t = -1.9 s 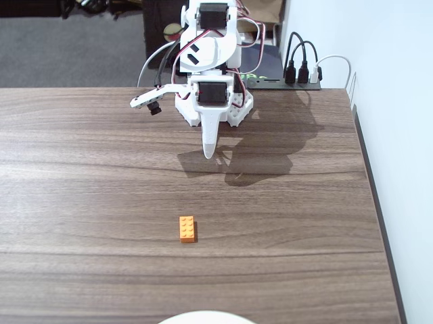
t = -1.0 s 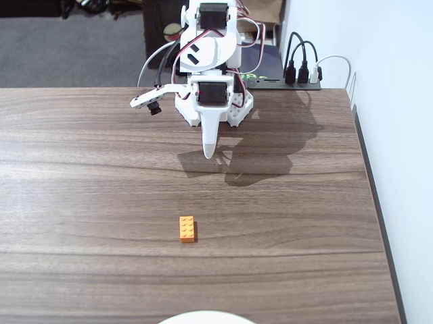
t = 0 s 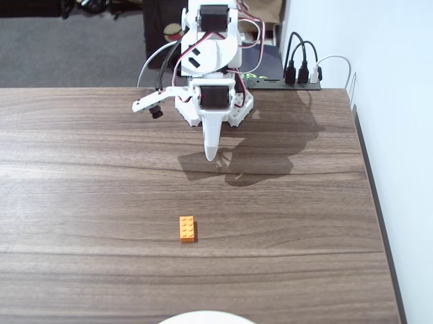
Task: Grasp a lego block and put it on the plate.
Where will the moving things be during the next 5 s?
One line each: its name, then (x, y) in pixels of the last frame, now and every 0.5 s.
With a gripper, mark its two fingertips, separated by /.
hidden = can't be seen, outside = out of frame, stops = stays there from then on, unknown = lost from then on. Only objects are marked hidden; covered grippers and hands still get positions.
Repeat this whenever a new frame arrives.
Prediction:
orange lego block: (187, 229) (187, 229) (187, 229) (187, 229) (187, 229) (187, 229) (187, 229) (187, 229) (181, 230) (179, 230) (169, 232)
gripper: (211, 160)/(211, 160) (196, 160)/(196, 160) (158, 176)/(158, 176) (143, 193)/(143, 194) (166, 214)/(167, 214) (174, 205)/(189, 206) (165, 213)/(196, 216) (168, 225)/(197, 227) (171, 234)/(188, 235) (173, 238)/(181, 238) (166, 234)/(175, 236)

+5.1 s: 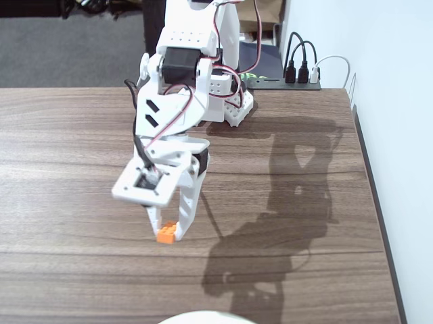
orange lego block: (166, 232) (164, 281) (173, 313) hidden hidden hidden hidden hidden hidden hidden hidden
gripper: (162, 238)/(171, 239) (161, 285)/(170, 287) outside outside outside (186, 277)/(196, 283) (195, 204)/(195, 204) (201, 164)/(201, 164) (200, 159)/(200, 159) (211, 166)/(211, 166) (212, 159)/(212, 159)

